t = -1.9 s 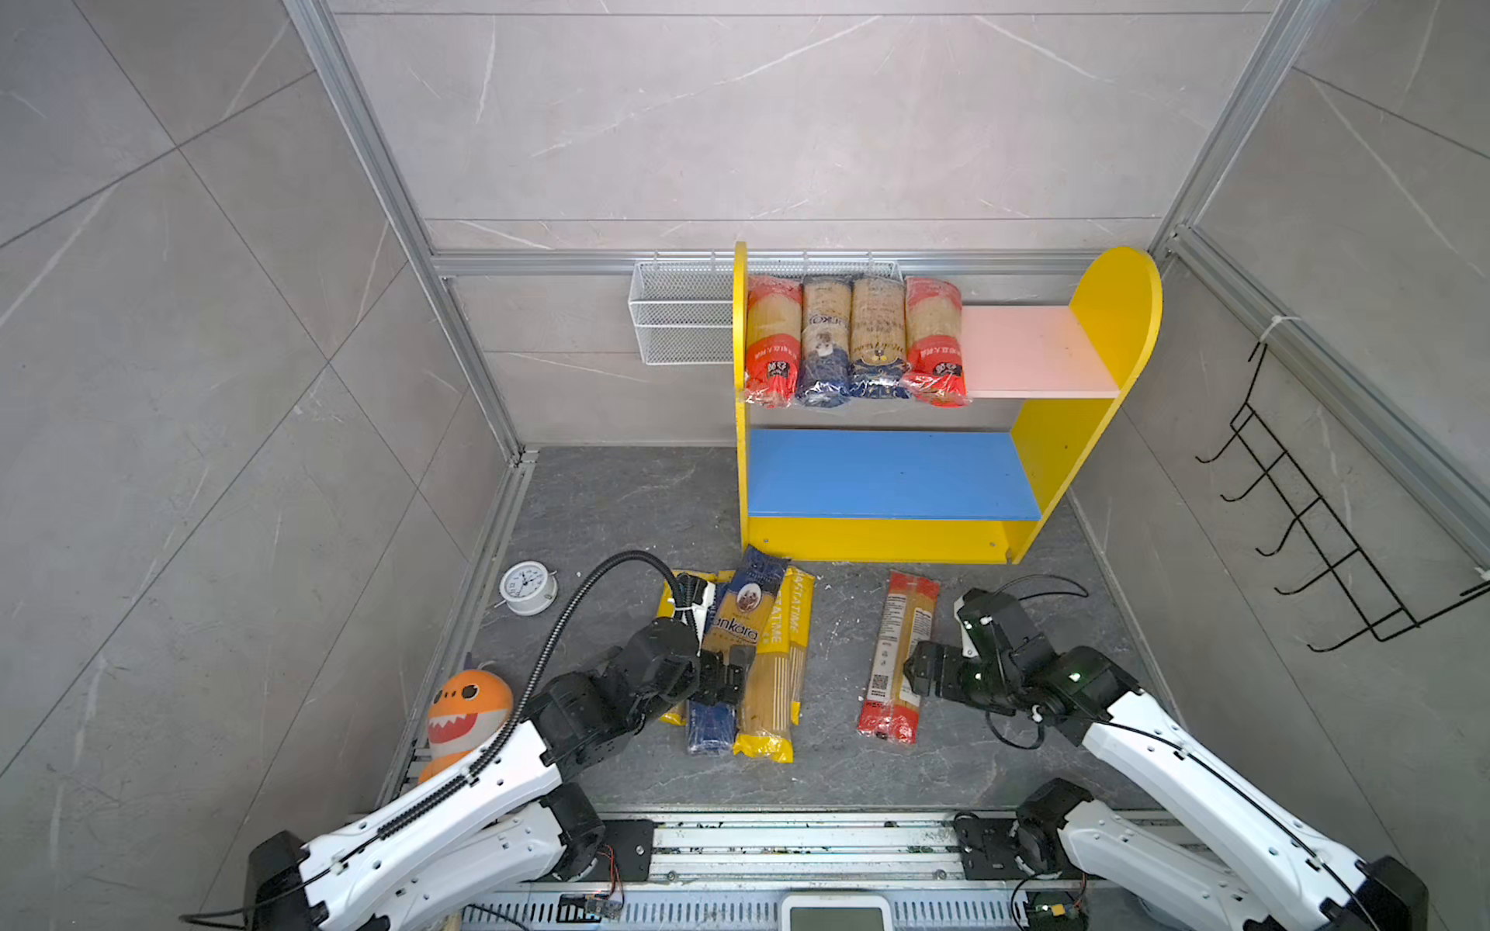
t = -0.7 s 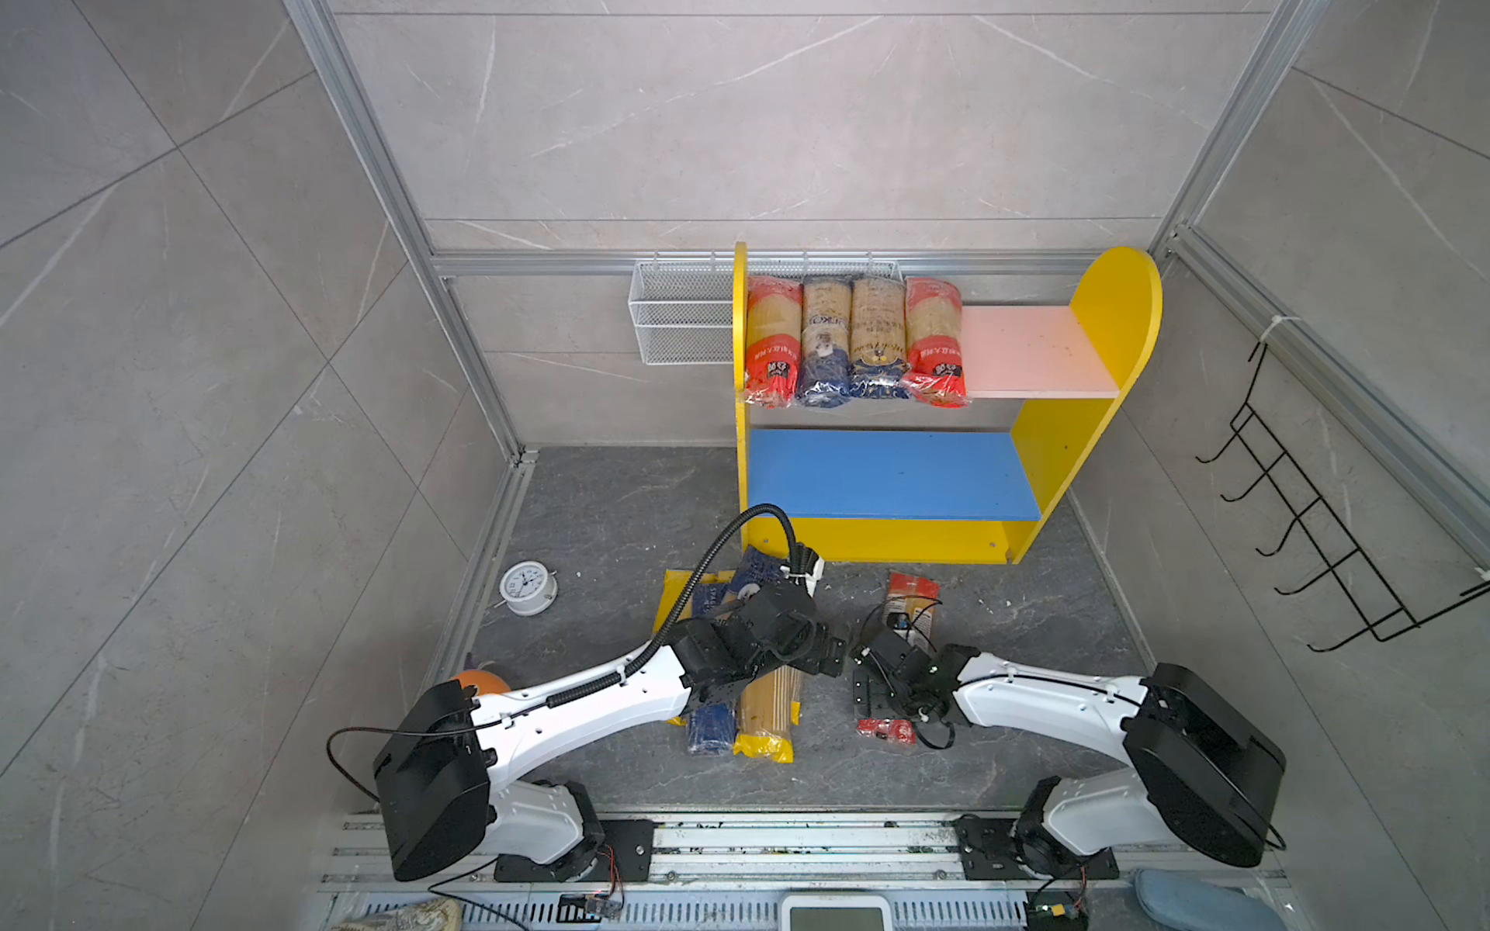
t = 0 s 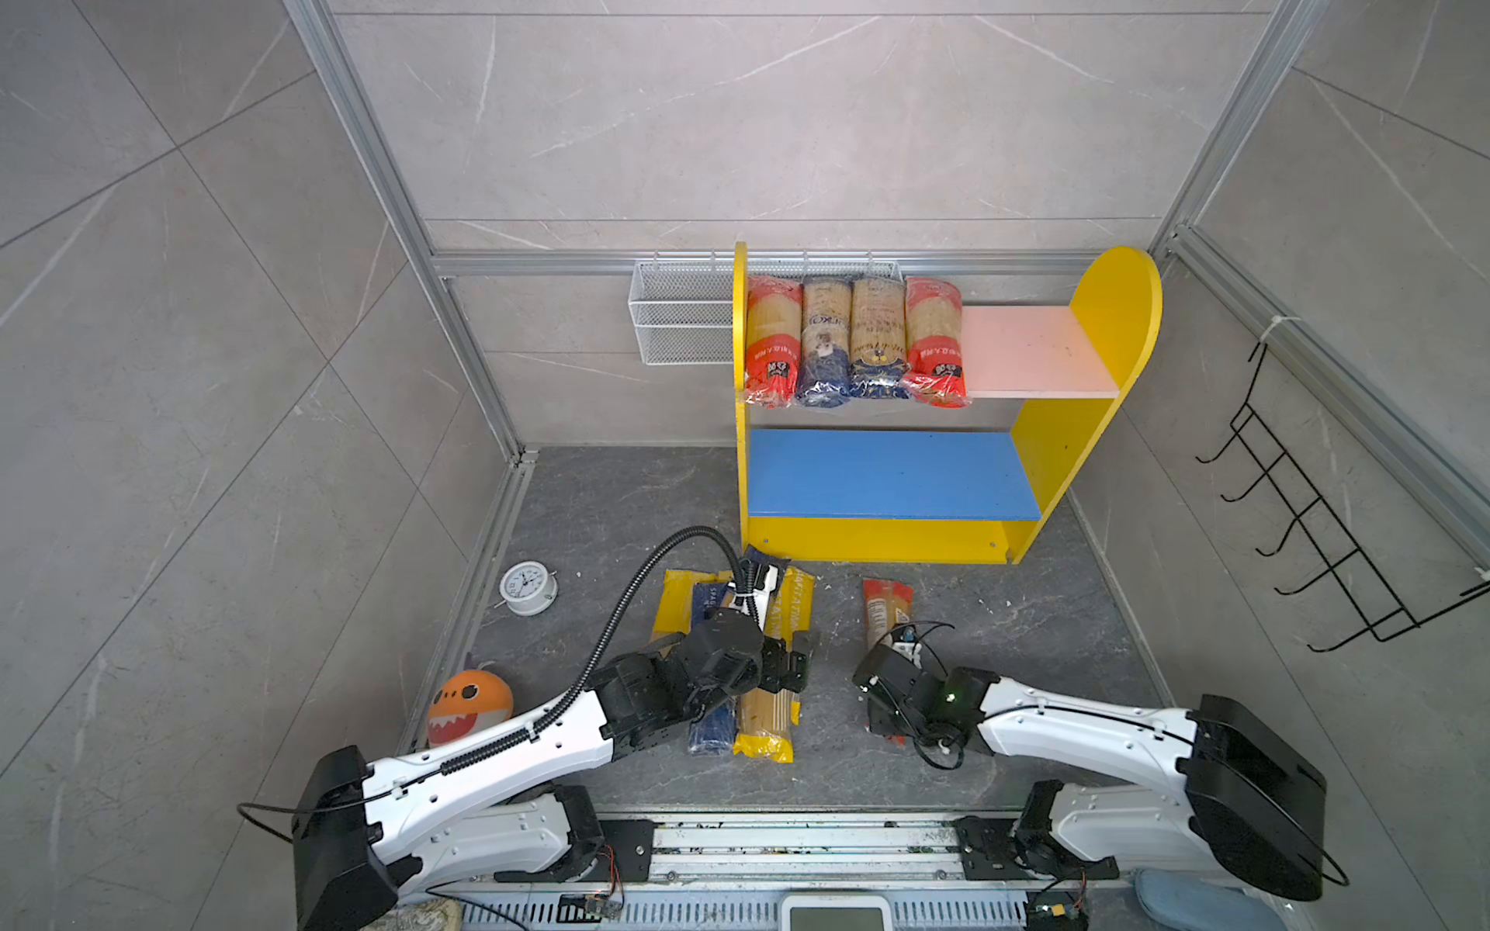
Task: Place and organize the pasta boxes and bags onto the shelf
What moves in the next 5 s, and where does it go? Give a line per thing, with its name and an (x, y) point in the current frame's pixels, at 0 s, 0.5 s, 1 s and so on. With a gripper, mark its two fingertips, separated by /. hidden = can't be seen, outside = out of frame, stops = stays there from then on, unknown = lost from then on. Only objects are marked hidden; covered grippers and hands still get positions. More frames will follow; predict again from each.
red spaghetti bag: (889, 659) (915, 649) (1003, 554) (1007, 383) (1062, 277) (1039, 314) (1012, 312) (993, 329) stops
robot's left gripper: (761, 614)/(820, 632) (758, 616)/(818, 633) (764, 603)/(825, 622) (763, 597)/(824, 619) (758, 585)/(822, 608) (771, 563)/(836, 591) (776, 565)/(840, 594) (770, 564)/(834, 592) (744, 572)/(809, 599) (686, 598)/(751, 619) (628, 628)/(693, 640)
robot's right gripper: (880, 705)/(894, 706) (920, 703)/(935, 703) (997, 624)/(1013, 622) (990, 469)/(1011, 467) (1027, 364)/(1047, 365) (1015, 366)/(1030, 370) (990, 359)/(1003, 363) (963, 330)/(1019, 353) (1000, 332)/(1064, 356) (943, 489)/(1009, 498) (865, 637)/(925, 635)

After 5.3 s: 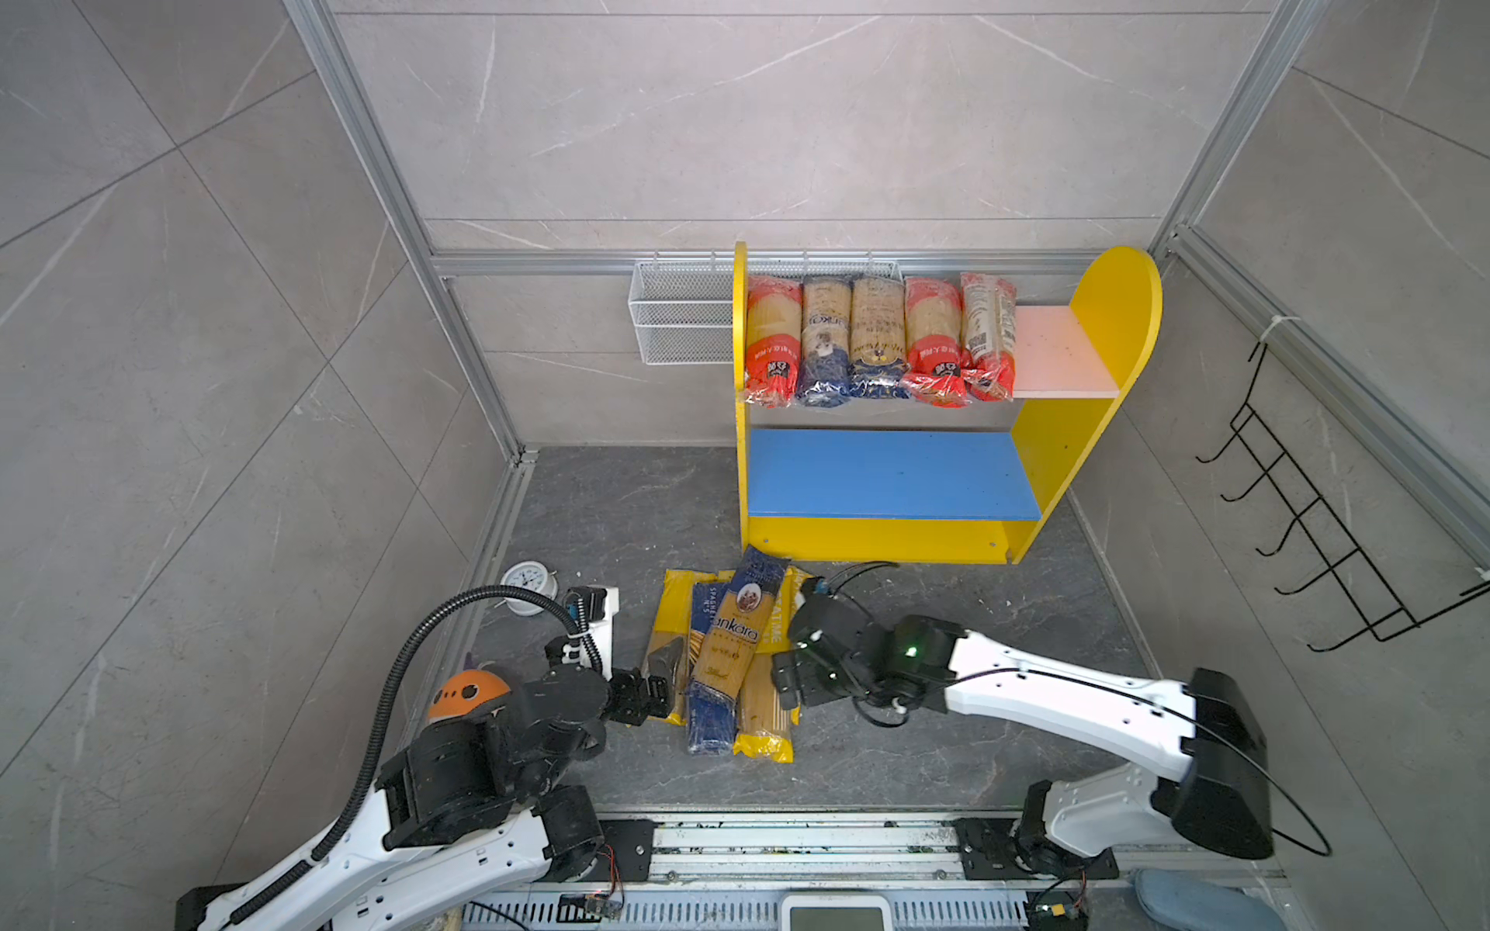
blue and yellow Ankara spaghetti bag: (738, 631) (738, 631) (734, 627) (724, 618) (757, 628) (795, 629) (853, 614) (929, 573) (990, 477) (1096, 326) (1073, 268)
robot's left gripper: (614, 635)/(680, 644) (588, 642)/(653, 650) (579, 648)/(642, 656) (559, 658)/(621, 666) (572, 652)/(635, 661) (616, 630)/(682, 641) (654, 611)/(722, 623) (678, 598)/(745, 612) (698, 591)/(763, 608) (715, 583)/(780, 606) (724, 580)/(788, 606)
robot's right gripper: (774, 677)/(835, 662) (700, 674)/(760, 660) (689, 672)/(748, 665) (711, 663)/(731, 661) (765, 679)/(785, 675) (805, 684)/(824, 680) (856, 678)/(871, 674) (936, 650)/(949, 645) (978, 563)/(997, 558) (1045, 449)/(1070, 446) (1030, 401)/(1061, 396)

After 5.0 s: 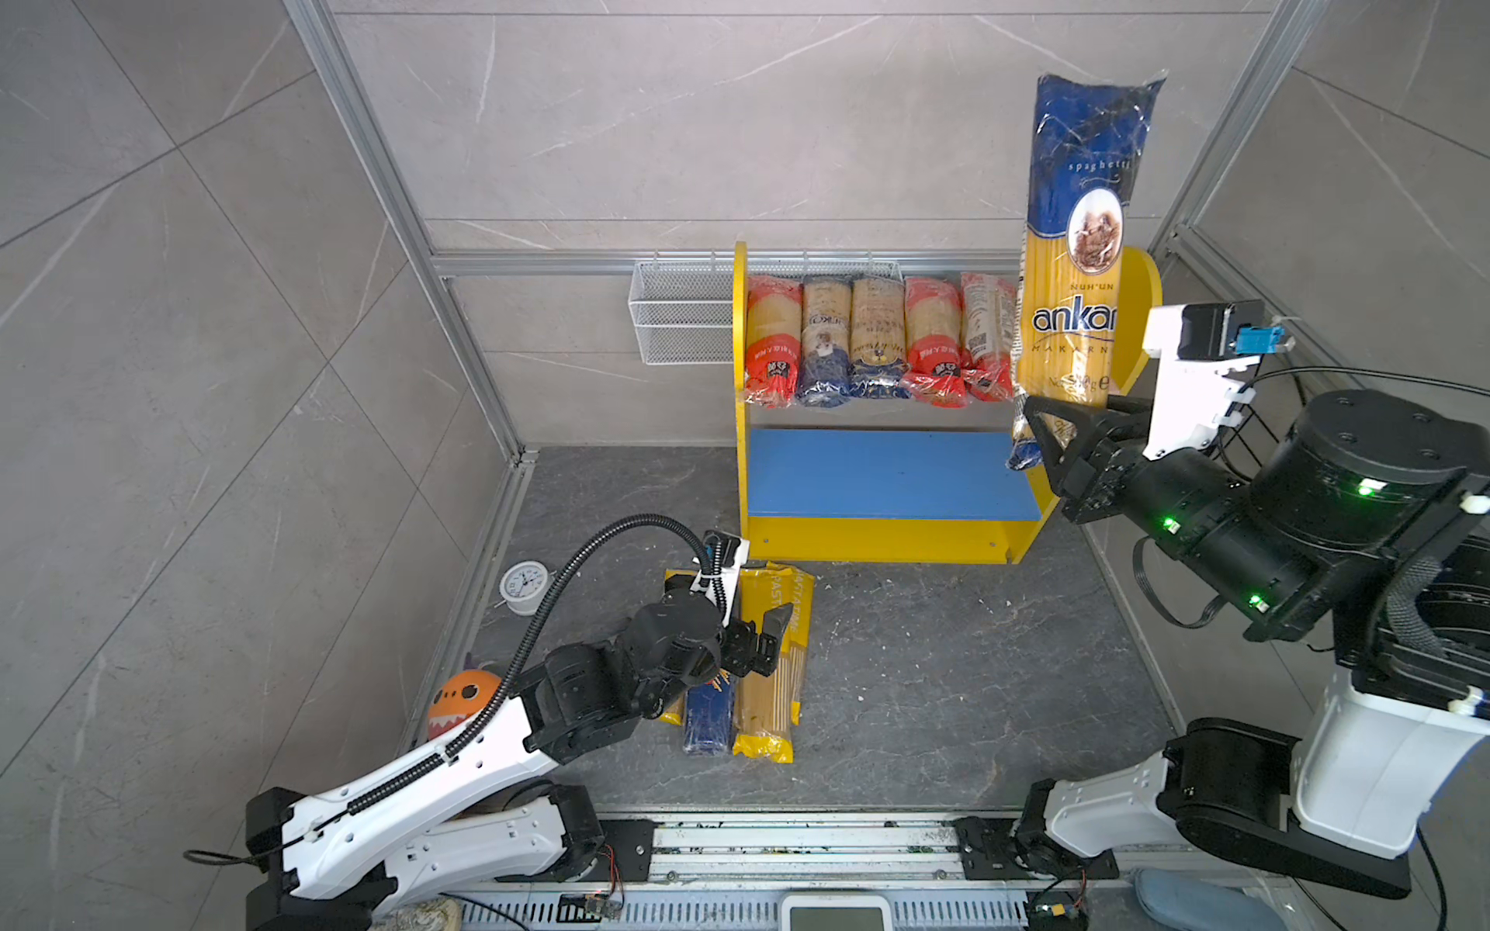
blue and yellow Ankara spaghetti bag: (1073, 268) (1057, 258) (1108, 261) (1086, 280) (1064, 299) (1047, 325) stops
robot's left gripper: (724, 580)/(788, 606) (721, 579)/(787, 604) (702, 569)/(770, 594) (709, 553)/(777, 575) (714, 549)/(781, 572) (713, 546)/(780, 568) (682, 576)/(750, 591) (656, 648)/(717, 648) (670, 702)/(727, 693) (685, 727)/(743, 718) (696, 720)/(746, 711)
robot's right gripper: (1030, 401)/(1061, 396) (1010, 376)/(1041, 375) (1056, 333)/(1078, 343) (1045, 332)/(1064, 342) (1034, 347)/(1053, 355) (1053, 317)/(1114, 336) (1021, 416)/(1084, 431) (942, 595)/(992, 606) (921, 645)/(968, 654) (898, 641)/(944, 647) (904, 643)/(950, 647)

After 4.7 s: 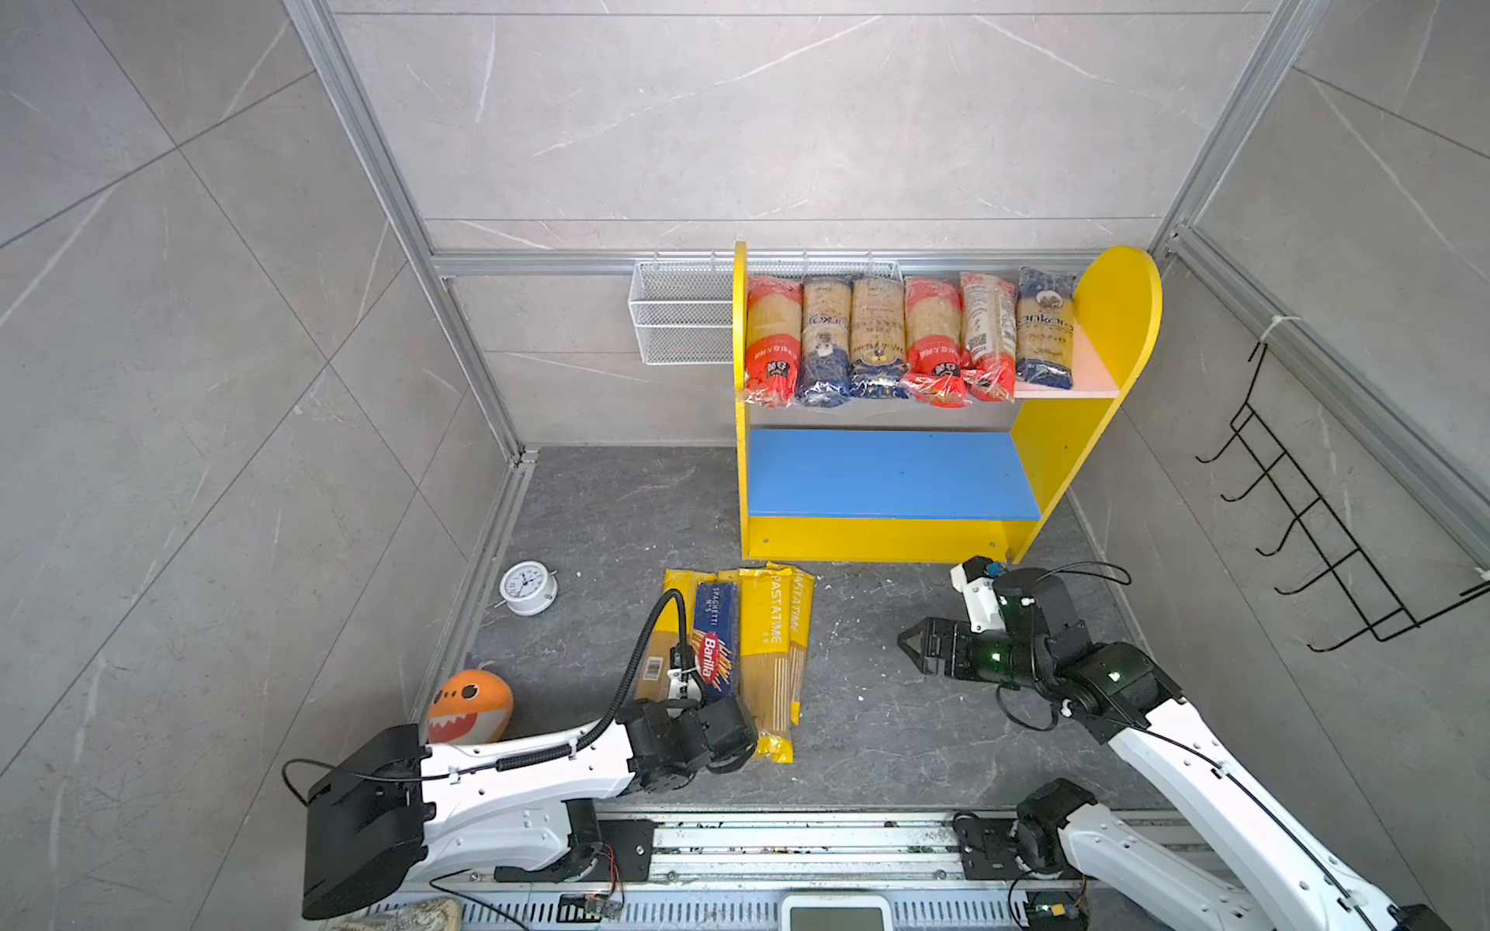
dark blue Barilla pasta pack: (710, 666) (714, 666) (715, 664) (716, 661) (723, 652) (768, 610) (810, 550) (800, 490) (797, 466) (785, 470) (785, 476)
robot's left gripper: (685, 727)/(743, 717) (703, 716)/(743, 709) (715, 708)/(737, 705) (711, 709)/(733, 707) (714, 697)/(736, 699) (745, 669)/(768, 672) (791, 599)/(813, 603) (796, 527)/(818, 529) (787, 504)/(807, 504) (771, 498)/(800, 498) (773, 485)/(813, 484)
robot's right gripper: (899, 641)/(945, 646) (904, 645)/(952, 649) (906, 648)/(953, 651) (908, 649)/(956, 652) (909, 649)/(956, 652) (912, 638)/(960, 641) (926, 630)/(978, 632) (929, 625)/(983, 625) (931, 620)/(986, 619) (927, 618)/(982, 617) (927, 607)/(983, 607)

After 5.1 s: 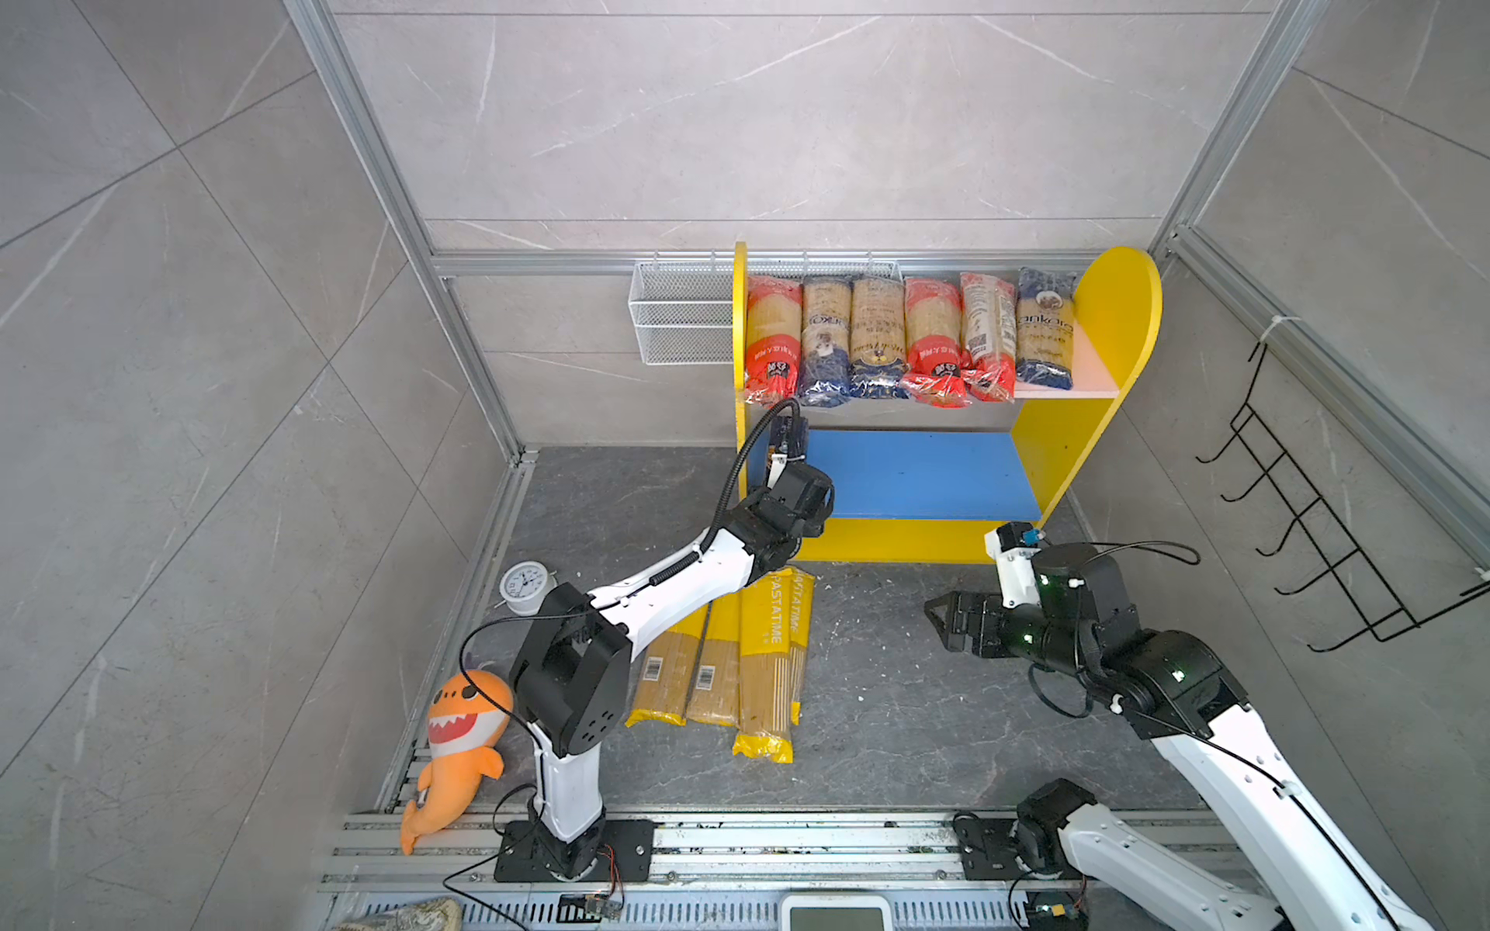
yellow spaghetti bag: (764, 663) (764, 663) (764, 663) (764, 663) (764, 663) (764, 663) (764, 663) (762, 660) (763, 662) (772, 665) (804, 665)
robot's left gripper: (774, 490)/(814, 489) (782, 521)/(834, 526) (723, 568)/(778, 573) (652, 623)/(716, 620) (619, 641)/(683, 633) (605, 653)/(669, 644) (603, 656)/(668, 646) (605, 656)/(669, 647) (615, 653)/(680, 644) (629, 647)/(693, 637) (631, 647)/(694, 636)
robot's right gripper: (926, 608)/(983, 608) (927, 611)/(984, 614) (897, 632)/(953, 639) (799, 687)/(857, 675) (743, 705)/(802, 687) (737, 715)/(795, 695) (738, 715)/(793, 697) (758, 708)/(784, 700) (762, 708)/(784, 701) (773, 720)/(791, 714) (786, 732)/(802, 726)

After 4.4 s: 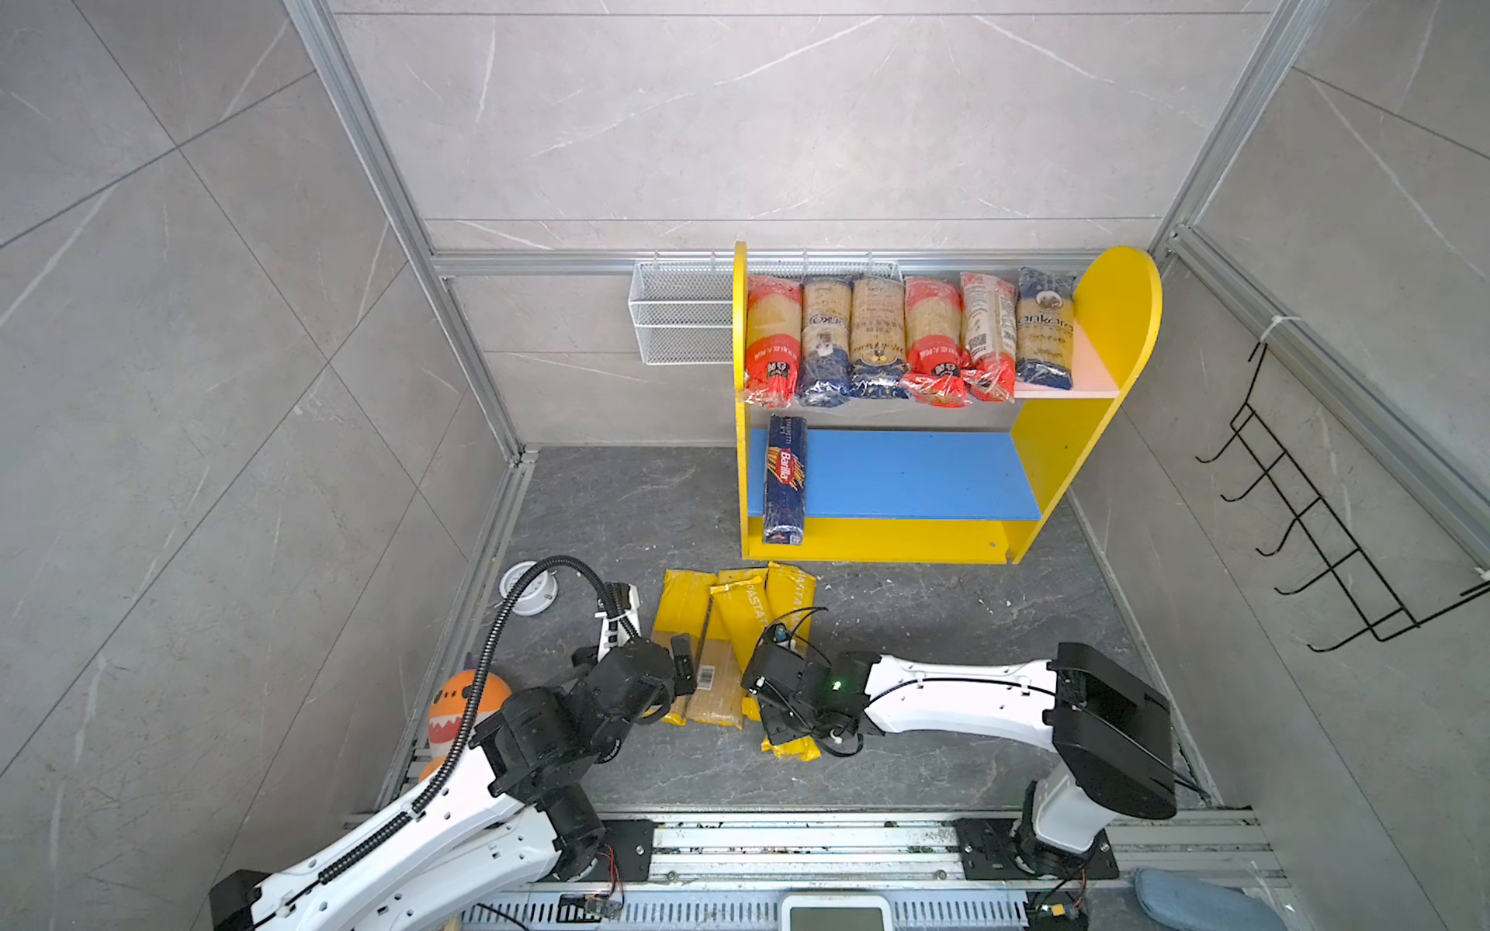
yellow spaghetti bag: (766, 666) (798, 665) (830, 664) (873, 641) (894, 589) (871, 513) (851, 478) (837, 477) stops
robot's left gripper: (626, 648)/(690, 638) (633, 647)/(695, 636) (638, 647)/(701, 636) (644, 640)/(706, 629) (650, 632)/(713, 623) (647, 617)/(713, 610) (627, 617)/(693, 609) (604, 621)/(672, 610) (597, 626)/(664, 615) (600, 638)/(665, 626) (609, 644)/(672, 632)
robot's right gripper: (769, 717)/(788, 710) (780, 730)/(796, 723) (821, 730)/(837, 724) (894, 710)/(910, 704) (902, 638)/(920, 636) (863, 550)/(879, 551) (835, 516)/(850, 517) (812, 496)/(849, 504) (817, 490)/(866, 502) (844, 543)/(896, 553) (813, 650)/(868, 643)

